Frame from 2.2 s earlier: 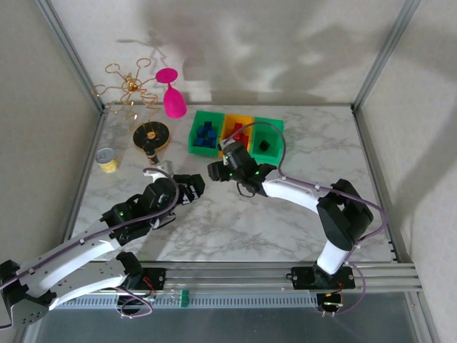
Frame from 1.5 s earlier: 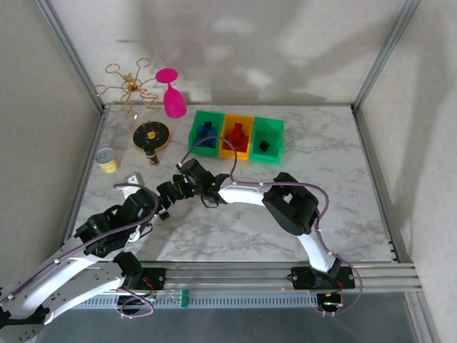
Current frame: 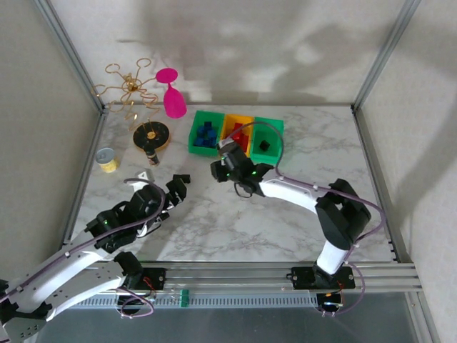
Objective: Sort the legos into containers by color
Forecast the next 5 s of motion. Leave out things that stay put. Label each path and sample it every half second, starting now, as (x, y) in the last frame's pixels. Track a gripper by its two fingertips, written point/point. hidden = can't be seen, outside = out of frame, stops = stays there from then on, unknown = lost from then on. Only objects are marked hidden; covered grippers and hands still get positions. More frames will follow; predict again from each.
black lego brick: (221, 176) (256, 149) hidden hidden (270, 134) (270, 134) (270, 134) (270, 134) (270, 134) (270, 134) hidden
black lego brick: (185, 179) hidden hidden hidden hidden (185, 179) (185, 179) (185, 179) (190, 181) (207, 177) (248, 155)
robot's left gripper: (156, 195)/(179, 183) (181, 182)/(205, 174) (193, 175)/(217, 168) (190, 172)/(213, 164) (175, 178)/(198, 168) (155, 190)/(178, 178) (150, 193)/(174, 181) (151, 194)/(175, 182) (151, 194)/(175, 182) (156, 193)/(180, 182) (176, 186)/(200, 179)
robot's right gripper: (214, 168)/(220, 166) (260, 142)/(265, 143) (265, 131)/(274, 132) (255, 137)/(266, 138) (225, 156)/(239, 153) (196, 178)/(208, 171) (184, 181)/(195, 171) (182, 183)/(190, 174) (186, 182)/(191, 177) (200, 179)/(205, 174) (245, 148)/(253, 147)

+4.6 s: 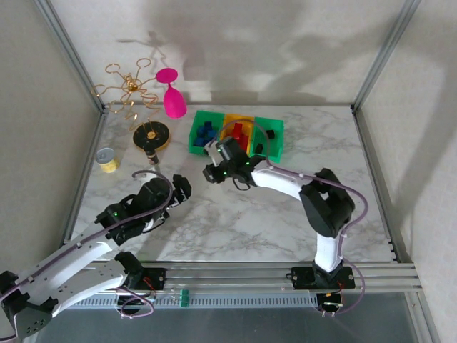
black lego brick: (211, 176) (258, 150) hidden (265, 144) hidden (265, 144) stops
black lego brick: (177, 179) hidden hidden hidden hidden hidden (177, 179) (180, 179) (183, 180) (199, 172) (222, 160)
robot's left gripper: (159, 192)/(183, 182) (180, 184)/(204, 177) (188, 177)/(212, 172) (189, 174)/(213, 168) (176, 174)/(200, 167) (157, 184)/(181, 174) (147, 188)/(171, 176) (145, 189)/(169, 176) (146, 188)/(170, 176) (150, 186)/(174, 174) (172, 179)/(195, 170)
robot's right gripper: (206, 173)/(212, 169) (254, 144)/(262, 144) (266, 134)/(274, 135) (263, 136)/(276, 136) (232, 150)/(247, 148) (195, 177)/(209, 169) (176, 180)/(189, 169) (172, 182)/(182, 172) (176, 180)/(179, 176) (190, 173)/(193, 170) (240, 144)/(245, 143)

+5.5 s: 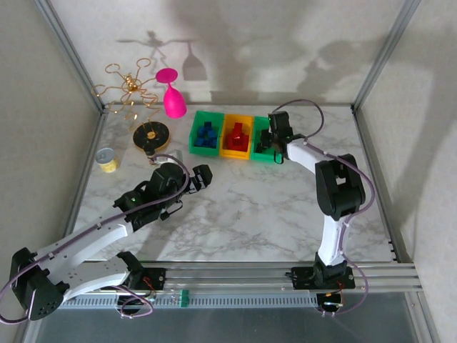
black lego brick: (164, 214) (164, 214) (164, 214) (164, 214) (164, 214) hidden (164, 214) (186, 196) (223, 164) hidden hidden
robot's left gripper: (183, 176)/(206, 169) (184, 174)/(207, 167) (175, 174)/(199, 167) (154, 185)/(178, 174) (137, 195)/(160, 181) (130, 198)/(152, 182) (130, 198)/(152, 182) (131, 197)/(153, 180) (152, 181)/(175, 168) (177, 170)/(200, 160) (180, 168)/(204, 160)
robot's right gripper: (266, 137)/(271, 137) (263, 132)/(273, 133) (234, 151)/(247, 149) (193, 188)/(206, 181) (162, 213)/(175, 201) (155, 219)/(168, 206) (162, 213)/(170, 206) (170, 208)/(176, 204) (218, 159)/(225, 157) (261, 129)/(268, 130) (260, 124)/(274, 124)

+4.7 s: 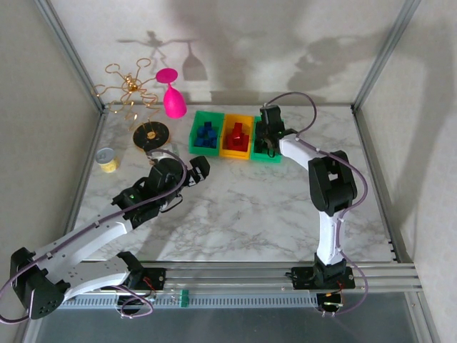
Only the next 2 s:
robot's left gripper: (180, 169)/(203, 160) (176, 164)/(200, 156) (117, 168)/(140, 152) (113, 177)/(136, 165) (124, 169)/(148, 161)
robot's right gripper: (262, 127)/(270, 127) (265, 117)/(289, 119) (331, 159)/(353, 172) (319, 160)/(343, 168) (305, 165)/(329, 168)

